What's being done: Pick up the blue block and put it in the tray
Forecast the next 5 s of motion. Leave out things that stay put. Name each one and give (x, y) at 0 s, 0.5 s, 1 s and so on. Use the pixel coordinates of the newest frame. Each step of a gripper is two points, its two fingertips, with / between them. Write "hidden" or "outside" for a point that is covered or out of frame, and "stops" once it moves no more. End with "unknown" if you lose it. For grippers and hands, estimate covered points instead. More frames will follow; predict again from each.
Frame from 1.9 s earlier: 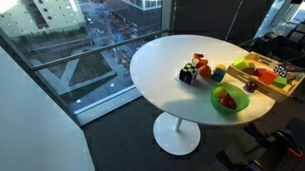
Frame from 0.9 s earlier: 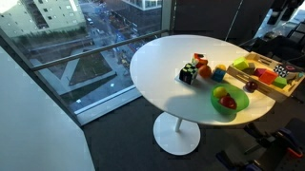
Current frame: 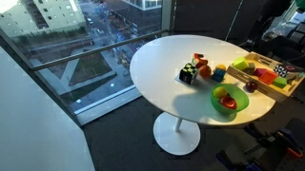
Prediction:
gripper: (257, 42)/(248, 48) (245, 52)/(239, 59) (244, 53)/(238, 61) (242, 55)/(237, 63) (234, 62)/(227, 70) (226, 67)/(220, 75) (223, 66)/(216, 74) (222, 67)/(215, 75) (222, 69)/(215, 77) (221, 72)/(215, 78) (221, 69)/(217, 73)

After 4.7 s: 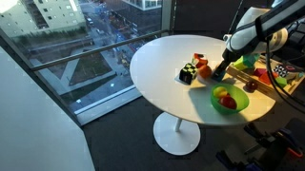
blue block: (219, 74) (221, 70) (231, 63) (240, 58) (251, 52) (263, 51) (274, 52) (278, 58) (269, 67) (264, 68) (264, 68)
gripper: (220, 73)/(216, 77) (222, 67)/(218, 71) (232, 62)/(227, 65) (242, 57)/(237, 60) (252, 51)/(248, 54) (266, 47)/(261, 51) (277, 50)/(273, 55) (280, 57)/(276, 62) (281, 55)/(274, 63) (273, 55)/(265, 63) (259, 53)/(252, 60)

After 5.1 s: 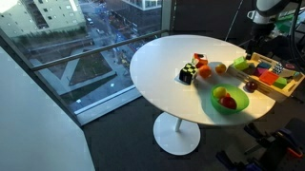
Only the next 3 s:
gripper: (256, 52)/(249, 59) (248, 53)/(240, 61) (244, 56)/(234, 63) (247, 58)/(236, 65) (248, 57)/(238, 64) (247, 54)/(238, 61) (245, 50)/(237, 57)

